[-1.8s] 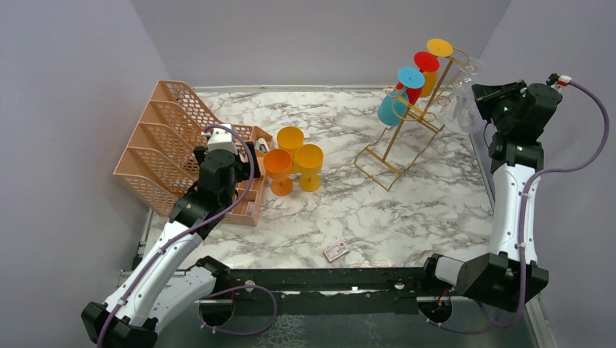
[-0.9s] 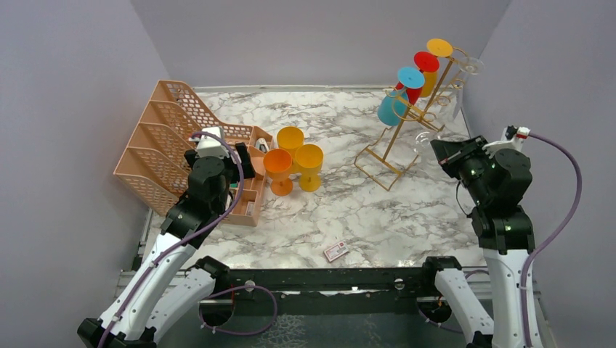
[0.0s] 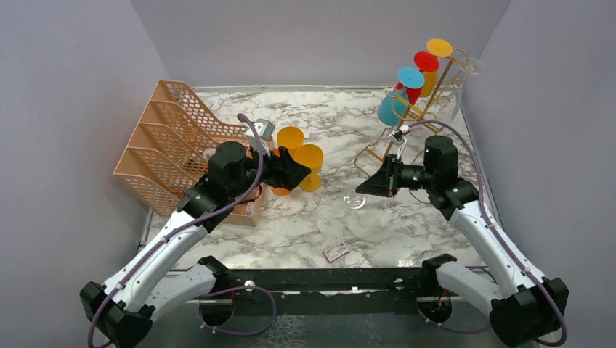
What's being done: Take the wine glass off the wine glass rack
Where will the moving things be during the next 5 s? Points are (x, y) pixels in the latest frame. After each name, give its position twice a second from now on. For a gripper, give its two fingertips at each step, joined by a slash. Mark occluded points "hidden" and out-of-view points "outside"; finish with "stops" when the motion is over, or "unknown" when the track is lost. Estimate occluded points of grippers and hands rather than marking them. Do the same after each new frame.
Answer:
clear wine glass: (364, 199) (360, 204) (358, 203) (356, 203) (350, 204) (347, 206) (341, 208) (325, 219) (317, 221) stops
robot's left gripper: (291, 162)/(310, 169) (334, 179)/(344, 186) (346, 198)/(350, 201) (343, 201)/(343, 201) (336, 204)/(336, 204) (335, 205)/(335, 205) (331, 204)/(333, 206) (316, 196)/(329, 208) (289, 174)/(306, 180) (288, 184)/(298, 189) (295, 193)/(298, 201)
robot's right gripper: (357, 188)/(357, 188) (354, 197)/(354, 197) (353, 195)/(353, 194) (352, 197)/(351, 193) (341, 212)/(340, 209) (339, 216)/(339, 214) (337, 216)/(337, 216) (333, 238)/(333, 238) (336, 250)/(335, 249) (340, 252)/(340, 251) (342, 256)/(341, 255)

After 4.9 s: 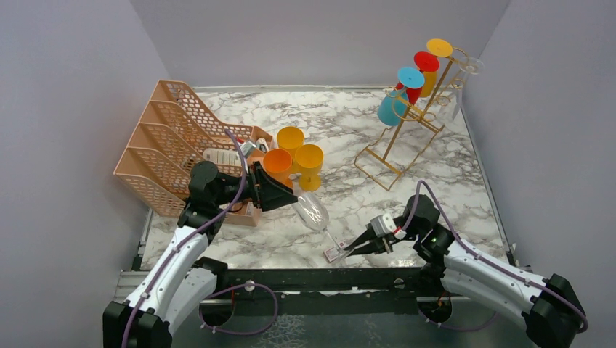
clear wine glass: (316, 217) (316, 224) (315, 225) (314, 221) (313, 216) (308, 209) (293, 200) (283, 196) (279, 196) stops
robot's left gripper: (294, 190)/(297, 197) (302, 211)/(300, 220) (303, 220)/(303, 221) (305, 219)/(305, 219) (304, 220)/(304, 220) (299, 206)/(300, 206) (289, 201)/(290, 201) (287, 199)/(288, 199) (285, 197)/(286, 198) (285, 197)/(286, 198) (284, 190)/(291, 193)
robot's right gripper: (341, 254)/(341, 253) (343, 256)/(342, 255) (340, 246)/(340, 245) (343, 241)/(342, 238) (348, 239)/(346, 226) (351, 248)/(348, 232) (352, 235)/(353, 215) (352, 222)/(357, 199) (347, 211)/(355, 192) (341, 203)/(349, 192) (343, 200)/(352, 189)

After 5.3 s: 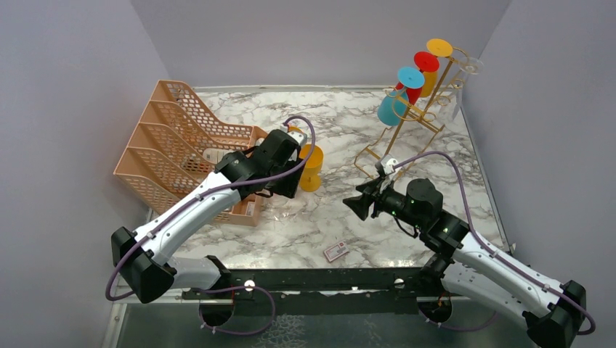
robot's left gripper: (280, 184)/(295, 190) (251, 150)/(283, 158) (202, 158)/(235, 153) (192, 167)/(224, 157) (187, 174)/(218, 161) stops
robot's right gripper: (344, 198)/(356, 186) (353, 186)/(376, 183) (410, 162)/(432, 176) (445, 124)/(465, 147) (483, 102)/(505, 128) (482, 48)/(503, 70) (478, 65)/(489, 80) (478, 66)/(486, 78) (480, 65)/(485, 72) (480, 67)/(482, 71) (479, 68)/(480, 70)

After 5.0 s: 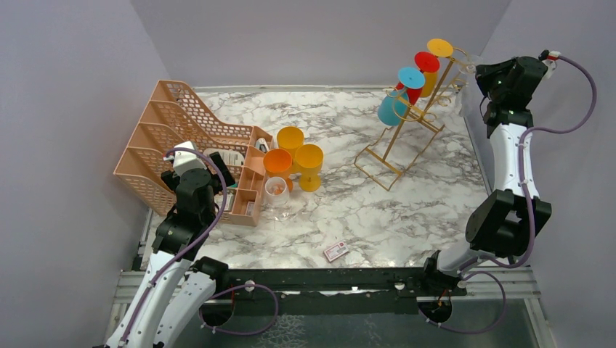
clear champagne flute: (460, 91) (461, 89) (462, 87) (467, 86) (470, 88) (471, 90) (473, 90) (475, 90) (483, 90) (486, 112) (453, 152)
robot's right gripper: (479, 68)/(480, 70) (480, 66)/(480, 67) (484, 64)/(484, 65) (491, 63)/(491, 64) (493, 66)/(493, 67) (493, 70)/(493, 71) (494, 71)/(495, 72) (496, 69)/(496, 69) (507, 68)/(507, 69) (507, 90)/(507, 91) (459, 134)/(459, 135)

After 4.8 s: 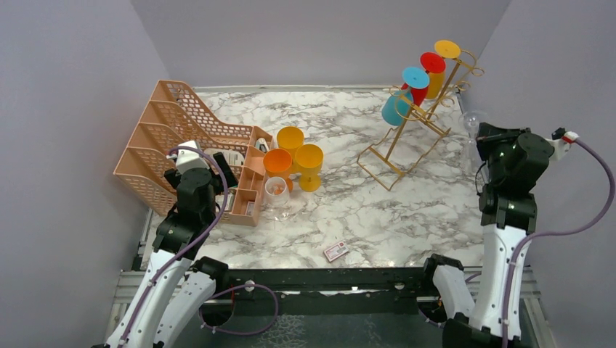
clear champagne flute: (470, 144) (428, 163) (390, 182) (367, 194) (360, 197) (357, 199) (354, 200) (350, 202) (347, 203) (340, 211) (336, 213)
robot's left gripper: (195, 175)/(226, 164) (199, 174)/(230, 165) (231, 162)/(259, 160) (283, 164)/(298, 169) (338, 194)/(347, 203) (344, 196)/(345, 196) (339, 203)/(339, 203) (341, 202)/(341, 202) (340, 202)/(341, 202) (328, 197)/(338, 204) (307, 172)/(323, 179)
robot's right gripper: (484, 124)/(484, 125) (436, 148)/(436, 148) (385, 162)/(385, 162) (363, 181)/(363, 181) (354, 188)/(354, 187) (350, 190)/(350, 189) (354, 206)/(354, 198) (348, 212)/(348, 209) (344, 212)/(344, 211) (351, 229)/(351, 228) (356, 244)/(356, 243)

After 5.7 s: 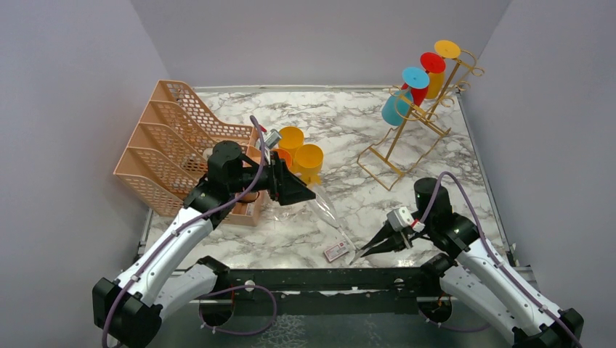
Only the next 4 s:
clear champagne flute: (330, 213) (326, 218) (323, 223) (322, 224) (321, 219) (319, 214) (316, 207) (316, 198) (313, 195)
robot's left gripper: (308, 185)/(315, 194) (311, 200)/(312, 209) (308, 220)/(308, 221) (309, 217)/(309, 218) (309, 214)/(309, 215) (306, 211)/(307, 212) (303, 202)/(304, 203) (318, 193)/(319, 195) (318, 192)/(320, 193)
robot's right gripper: (360, 254)/(359, 252) (361, 256)/(360, 255) (358, 252)/(357, 250) (358, 249)/(356, 242) (358, 244)/(355, 232) (358, 243)/(356, 219) (357, 228)/(361, 205) (366, 195)/(382, 193) (382, 192)/(398, 201)

